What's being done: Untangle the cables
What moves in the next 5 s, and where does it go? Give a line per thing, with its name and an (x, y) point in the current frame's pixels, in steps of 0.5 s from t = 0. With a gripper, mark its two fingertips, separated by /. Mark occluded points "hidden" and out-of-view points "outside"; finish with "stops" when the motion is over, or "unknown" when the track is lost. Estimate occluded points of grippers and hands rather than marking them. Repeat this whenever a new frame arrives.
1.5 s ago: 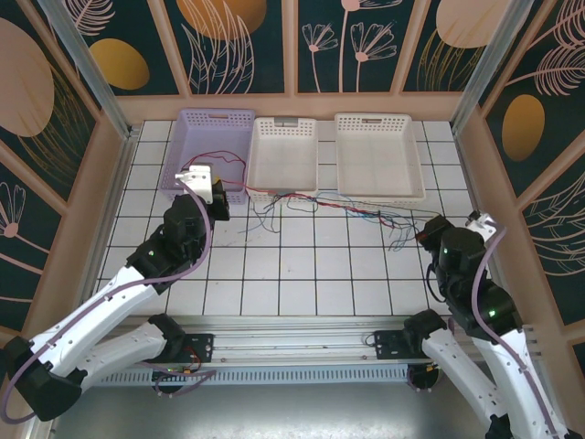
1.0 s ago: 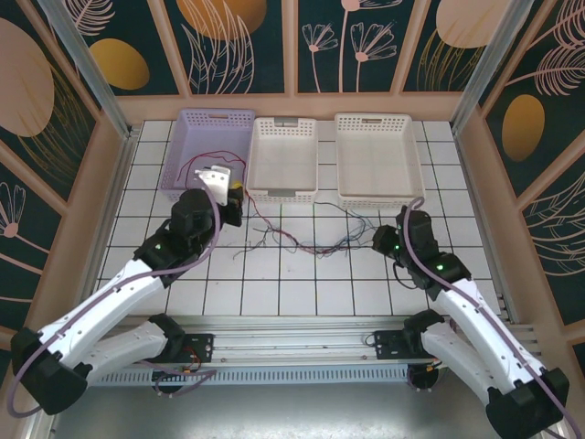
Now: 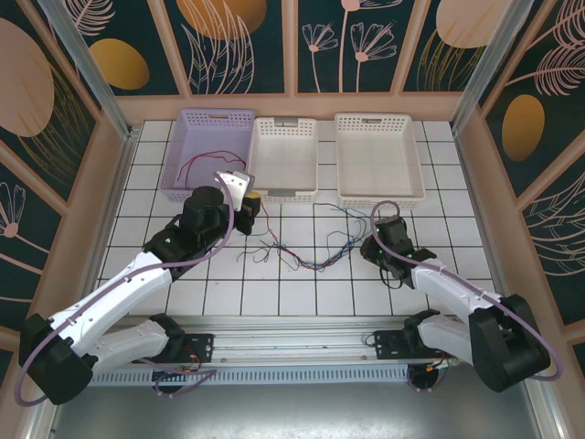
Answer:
red cable: (302, 247) (302, 248) (303, 249) (301, 231) (297, 208) (278, 210) (249, 220) (238, 221) (233, 219) (243, 215) (250, 214)
blue cable: (311, 252) (311, 252) (311, 253) (313, 238) (315, 218) (304, 217) (320, 239) (324, 247) (324, 251) (304, 255) (294, 259)
blue cable: (343, 237) (342, 238) (340, 239) (345, 231) (352, 222) (367, 218) (377, 232) (382, 236) (382, 236) (349, 247) (334, 261)
black cable: (283, 255) (284, 256) (285, 257) (286, 241) (288, 220) (281, 223) (279, 236) (281, 240) (283, 240) (286, 241) (289, 243)
black cable: (346, 229) (345, 229) (344, 230) (357, 224) (374, 215) (401, 210) (414, 216) (418, 217) (417, 217) (369, 233) (346, 254)
robot's left gripper: (258, 196)/(258, 196) (260, 197)/(260, 197) (261, 198)/(262, 198) (257, 195)/(257, 196) (212, 174)/(212, 174) (182, 179)/(183, 179) (172, 184)/(173, 184) (168, 185)/(169, 185) (169, 183)/(169, 183) (196, 174)/(197, 174) (205, 174)/(205, 174)
robot's right gripper: (367, 246)/(374, 250) (362, 235)/(368, 239) (359, 231)/(365, 234) (366, 225)/(366, 225) (396, 219)/(397, 219) (427, 213)/(427, 214) (448, 213)/(448, 213) (461, 211)/(461, 212) (447, 205)/(447, 205) (374, 218)/(374, 218) (341, 218)/(353, 219)

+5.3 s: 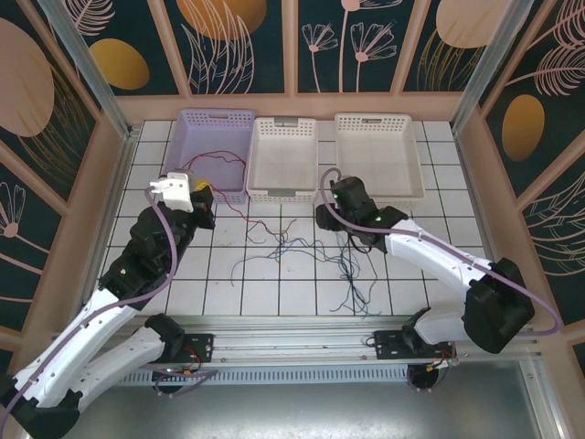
red cable: (251, 218) (254, 220) (248, 219) (242, 218) (240, 217) (238, 216) (238, 214) (234, 203) (229, 189) (224, 175) (224, 144)
blue cable: (297, 261) (298, 262) (298, 262) (298, 262) (298, 262) (298, 262) (298, 261) (301, 259) (304, 258) stops
blue cable: (341, 272) (349, 275) (351, 275) (352, 275) (352, 275) (352, 275) (352, 275) (354, 276) (356, 276) stops
black cable: (291, 244) (292, 245) (290, 245) (287, 245) (285, 244) (284, 243) (287, 244) (300, 244) (316, 244) (331, 244) (327, 244)
black cable: (355, 270) (379, 284) (384, 280) (388, 278) stops
robot's left gripper: (204, 181)/(205, 181) (209, 184)/(210, 184) (205, 187)/(205, 187) (198, 184)/(199, 184) (198, 184)/(199, 184) (197, 185)/(198, 185) (193, 186)/(194, 186) (190, 185)/(191, 185) (163, 176)/(164, 176) (170, 147)/(171, 147) (168, 114)/(169, 114)
robot's right gripper: (323, 213)/(338, 211) (329, 227)/(347, 225) (293, 247)/(308, 239) (275, 254)/(287, 246) (263, 251)/(275, 245) (259, 242)/(269, 238) (277, 237)/(277, 237) (298, 242)/(298, 242) (356, 239)/(357, 240) (357, 235)/(357, 236) (349, 238)/(349, 239)

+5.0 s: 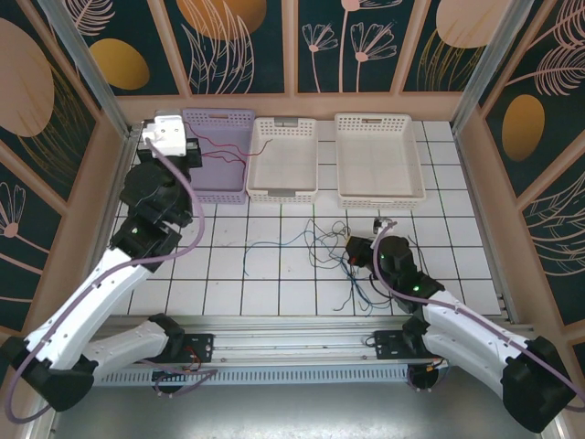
red cable: (224, 144) (186, 160) (214, 153) (210, 161) (216, 165) stops
black cable: (327, 244) (321, 246) (316, 247) (316, 247) (313, 249) (311, 250) (310, 251) (309, 251) (307, 251) (302, 252) (296, 254)
robot's left gripper: (168, 114)/(169, 114) (150, 106)/(151, 106) (168, 132)/(169, 132) (176, 147)/(176, 147) (191, 159)/(192, 159) (191, 162)/(199, 162) (189, 160)/(207, 159) (184, 145)/(209, 141) (190, 149)/(213, 142) (246, 190)/(262, 184) (274, 210)/(285, 210)
robot's right gripper: (349, 238)/(349, 238) (337, 243)/(338, 243) (333, 247)/(334, 247) (333, 249)/(334, 249) (329, 252)/(329, 252) (327, 250)/(327, 250) (326, 251)/(326, 251) (325, 250)/(325, 250) (324, 249)/(324, 249) (308, 241)/(308, 240) (297, 237)/(297, 237)

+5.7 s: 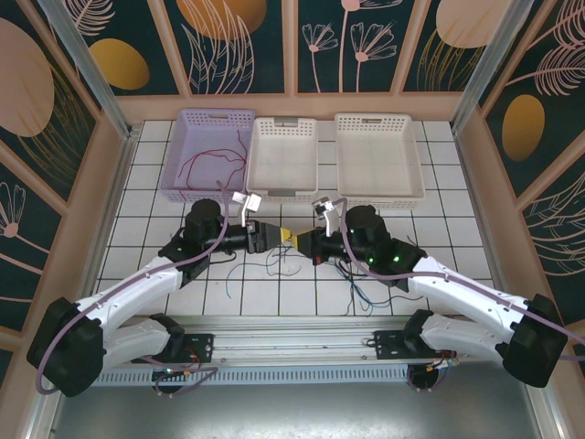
blue cable: (294, 268) (294, 268) (293, 268) (292, 269) (274, 263) (260, 258) (258, 256) (256, 255) stops
blue cable: (356, 278) (356, 278) (356, 278) (356, 278) (331, 270) (308, 262) (301, 259) (297, 257) (294, 256) (273, 251) (262, 243)
black cable: (287, 256) (284, 254) (288, 255) (292, 256) (281, 242) (272, 231) (269, 228) (267, 225) (265, 221) (246, 213) (249, 206)
black cable: (386, 278) (386, 278) (386, 278) (386, 278) (364, 272) (340, 266) (335, 265) (333, 265) (331, 265) (307, 262) (294, 261)
robot's left gripper: (283, 231)/(289, 233) (290, 236)/(293, 238) (292, 237)/(292, 237) (289, 235)/(289, 235) (279, 218)/(279, 218) (270, 197)/(270, 197) (268, 191)/(268, 191) (266, 190)/(266, 190) (265, 190)/(265, 190) (234, 160)/(234, 160) (256, 167)/(256, 167)
robot's right gripper: (293, 239)/(293, 239) (293, 239)/(293, 239) (294, 238)/(294, 238) (302, 234)/(304, 233) (309, 248)/(322, 244) (313, 258)/(326, 255) (308, 261)/(315, 259) (298, 256)/(306, 253) (297, 260)/(298, 260) (326, 254)/(326, 254) (293, 253)/(302, 248)

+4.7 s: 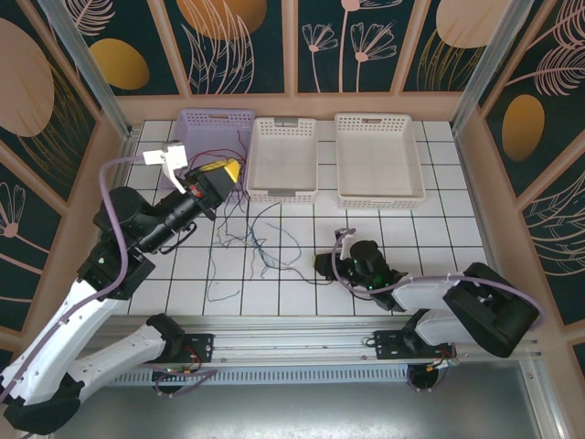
blue cable: (245, 258) (259, 258) (262, 263) (267, 261) (290, 259) (290, 258) (284, 257) (284, 255) (284, 255) (287, 253) (303, 249)
blue cable: (260, 248) (264, 241) (271, 238) (273, 235) (291, 232) (283, 237) (266, 243) (268, 239) (268, 239) (268, 237) (269, 230)
black cable: (234, 209) (260, 204) (262, 202) (261, 202) (263, 202) (260, 199) (257, 194) (263, 192) (264, 192) (261, 190) (239, 180)
black cable: (292, 260) (294, 262) (298, 261) (301, 259) (318, 257) (310, 258) (295, 259) stops
robot's left gripper: (237, 162)/(237, 162) (260, 165)/(260, 165) (263, 163)/(263, 163) (262, 164)/(262, 164) (235, 164)/(235, 164) (243, 149)/(243, 149) (261, 151)/(261, 151) (264, 150)/(264, 150) (269, 153)/(269, 153) (270, 153)/(270, 153) (249, 149)/(249, 149)
robot's right gripper: (314, 258)/(318, 257) (280, 257)/(290, 250) (265, 241)/(277, 233) (270, 229)/(270, 229) (304, 225)/(304, 225) (303, 240)/(312, 238) (305, 242)/(317, 236) (300, 254)/(311, 247) (297, 232)/(312, 224) (287, 232)/(301, 224) (310, 226)/(310, 226)

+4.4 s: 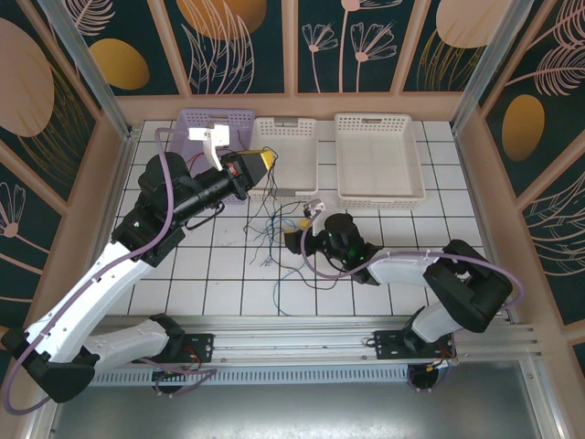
blue cable: (284, 254) (300, 250) (316, 246) (324, 243) (334, 232) (355, 161) (372, 139) (372, 146) (368, 156) (374, 161) (379, 163)
blue cable: (268, 239) (269, 232) (269, 225) (219, 240) (184, 260) (209, 235) (282, 228) (301, 234) (303, 241) stops
black cable: (265, 192) (243, 182) (222, 172) (196, 179) (208, 182) (244, 175) (271, 178) (274, 188) (270, 199) (267, 201) (263, 201)
black cable: (296, 257) (298, 258) (301, 259) (246, 263) (202, 267) (212, 249) (244, 248) (249, 252) (246, 255) stops
robot's left gripper: (270, 153)/(270, 153) (258, 153)/(258, 153) (202, 125)/(202, 125) (156, 104)/(156, 104) (199, 126)/(199, 126) (242, 121)/(242, 121) (261, 128)/(261, 128) (260, 146)/(260, 146) (249, 153)/(249, 153) (245, 156)/(245, 156) (239, 156)/(239, 156)
robot's right gripper: (286, 232)/(301, 224) (302, 225)/(302, 224) (339, 236)/(339, 236) (343, 235)/(344, 235) (358, 221)/(358, 221) (369, 150)/(369, 150) (388, 108)/(388, 108) (382, 134)/(382, 134) (372, 142)/(385, 147) (368, 147)/(383, 152) (315, 223)/(331, 218)

